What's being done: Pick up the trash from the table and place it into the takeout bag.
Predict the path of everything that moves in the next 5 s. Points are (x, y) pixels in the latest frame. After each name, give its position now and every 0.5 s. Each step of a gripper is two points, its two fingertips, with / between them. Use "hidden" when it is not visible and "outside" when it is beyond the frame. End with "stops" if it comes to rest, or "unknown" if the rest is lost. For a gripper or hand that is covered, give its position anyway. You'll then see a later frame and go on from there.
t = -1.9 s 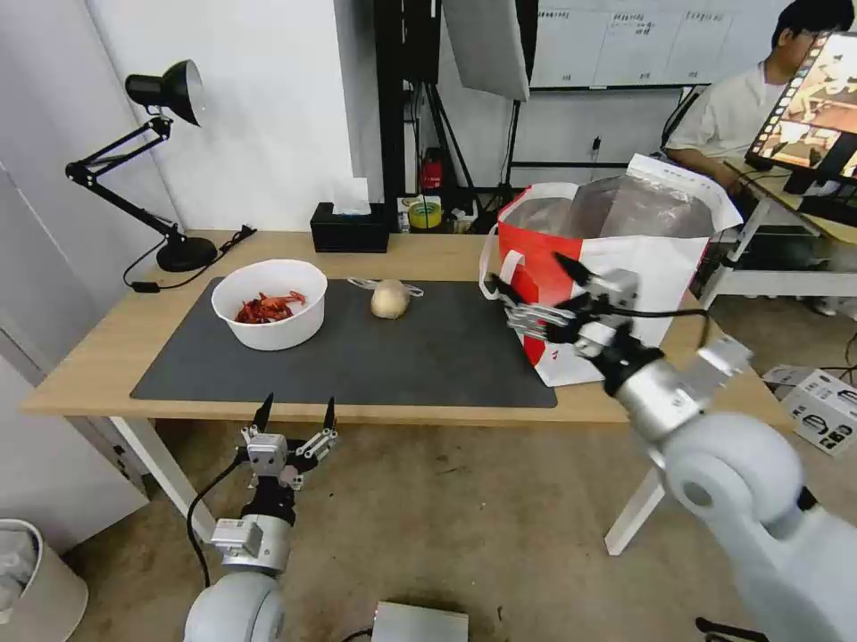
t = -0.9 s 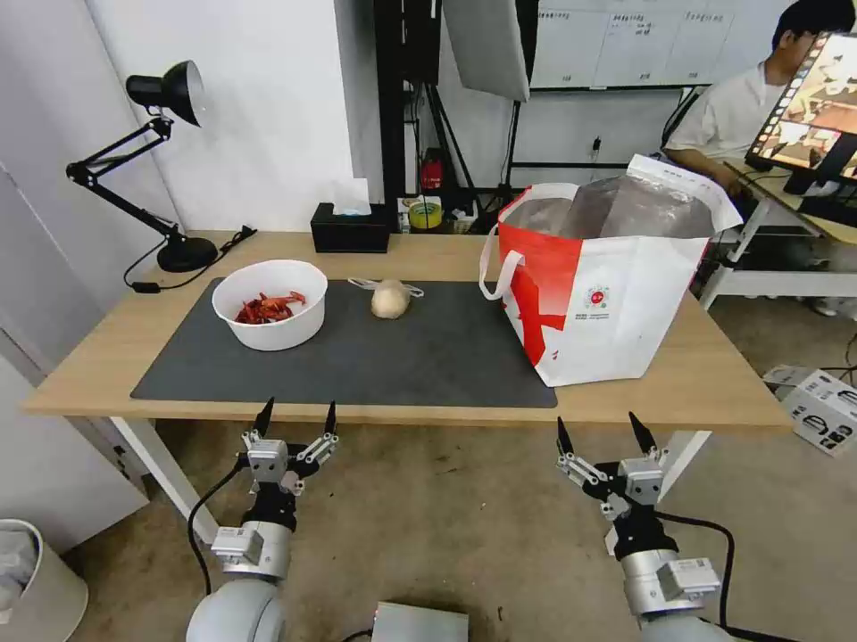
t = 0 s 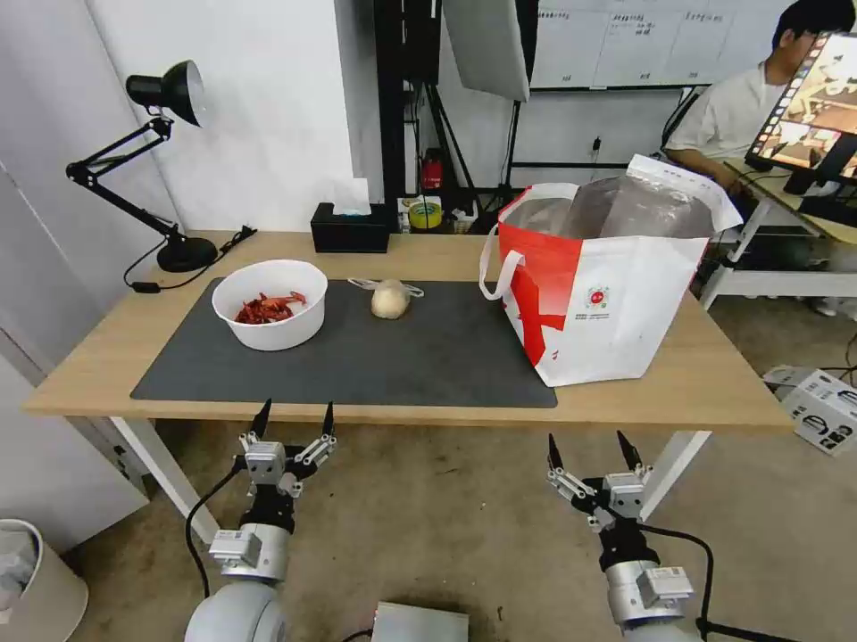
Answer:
small tied plastic bag with beige contents: (388, 297) (388, 297) (388, 297) (388, 297) (388, 297) (388, 297) (388, 297) (392, 293) (392, 291) (395, 293) (394, 274)
robot's left gripper: (268, 404)/(332, 405) (266, 416)/(329, 416) (266, 420)/(329, 420) (263, 419)/(326, 420) (257, 419)/(321, 419) stops
robot's right gripper: (617, 435)/(551, 438) (619, 433)/(552, 437) (583, 412)/(521, 418) (514, 359)/(459, 370) (465, 294)/(414, 304) (423, 274)/(377, 284) (413, 280)/(369, 290) (414, 294)/(378, 304) (400, 300)/(389, 303) (396, 308)/(395, 308) (405, 307)/(404, 307)

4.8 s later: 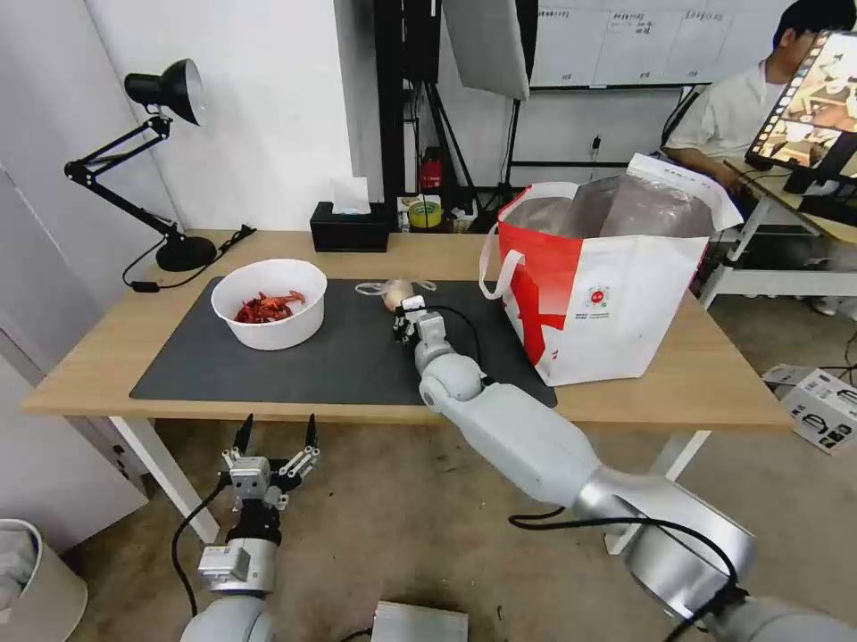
small tied plastic bag with beige contents: (398, 294) (389, 250) (381, 206) (423, 116) (521, 112) (580, 149) (605, 173) hidden hidden hidden hidden
robot's right gripper: (403, 307)/(402, 307) (399, 296)/(398, 297) (385, 223)/(383, 224) (430, 133)/(429, 134) (533, 134)/(530, 134) (594, 165)/(592, 165) (606, 195)/(596, 193) (623, 201)/(576, 193) (566, 168)/(501, 159) (509, 190)/(448, 207) (573, 268)/(507, 289)

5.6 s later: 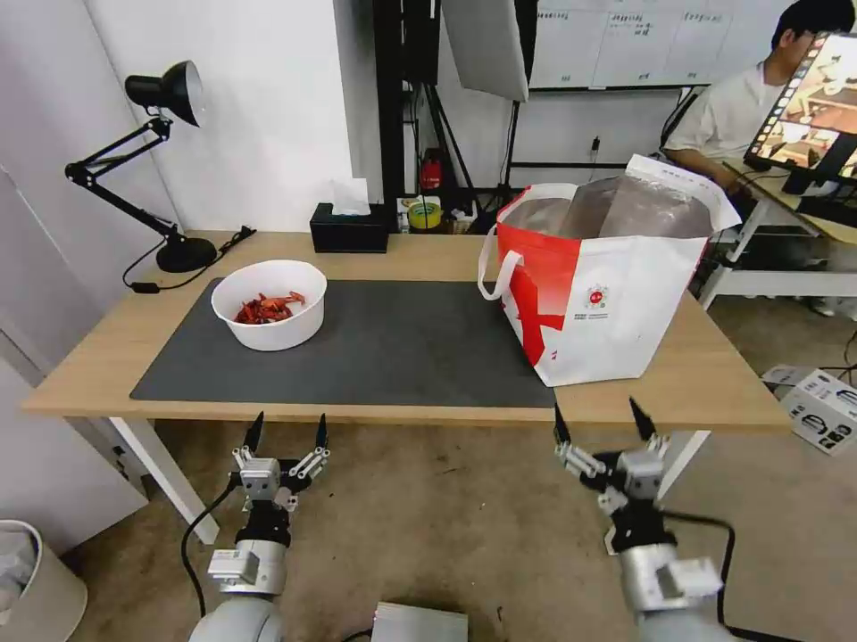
robot's left gripper: (261, 417)/(324, 417) (259, 414)/(323, 414) (257, 416)/(322, 416) (251, 414)/(315, 415) (215, 362)/(274, 358) (192, 312)/(244, 295) (191, 320)/(239, 298) (193, 313)/(241, 294) (210, 312)/(234, 303) (225, 313)/(225, 313) (227, 304)/(227, 304)
robot's right gripper: (630, 400)/(558, 407) (622, 441)/(553, 444) (623, 436)/(554, 440) (624, 434)/(556, 437) (618, 428)/(550, 432) (609, 424)/(542, 429) (605, 420)/(540, 425) stops

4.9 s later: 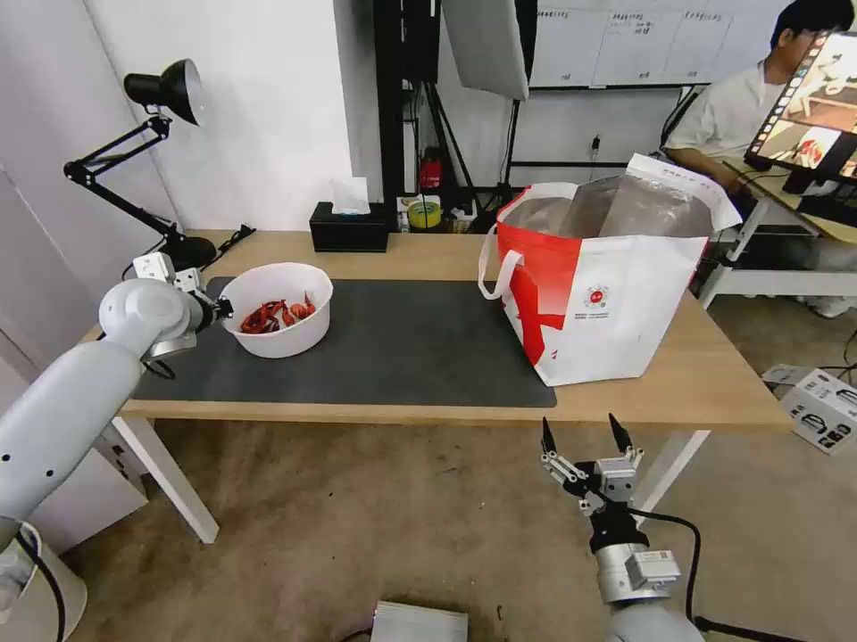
white bowl with red crayfish shells: (276, 309) (288, 282) (335, 237) (415, 183) (489, 141) (536, 151) (584, 160) (615, 176) (624, 200) hidden hidden
robot's left gripper: (227, 310)/(227, 310) (234, 265)/(234, 265) (285, 212)/(285, 212) (348, 144)/(348, 144) (434, 116)/(434, 116) (493, 120)/(493, 120) (537, 129)/(537, 129) (539, 150)/(539, 150) (553, 177)/(553, 176) (555, 193)/(565, 191) (523, 151)/(572, 142)

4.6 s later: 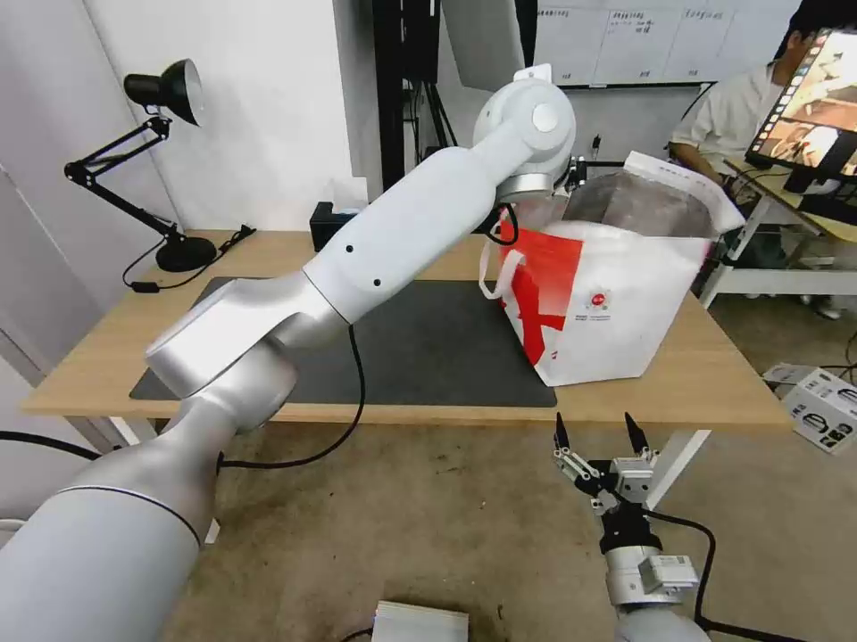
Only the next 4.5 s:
robot's left gripper: (554, 190)/(573, 187) (502, 131)/(558, 119) (375, 105)/(439, 101) (303, 164)/(363, 172) (250, 258)/(313, 269) (235, 336)/(300, 340) (235, 404)/(300, 405) (235, 418)/(299, 420) (241, 424)/(305, 425) (242, 422)/(305, 424)
robot's right gripper: (626, 417)/(559, 417) (624, 419)/(558, 419) (623, 418)/(557, 419) (621, 417)/(555, 419) (627, 422)/(560, 422) (628, 429)/(559, 430) (623, 436)/(555, 439) (621, 440)/(553, 444) stops

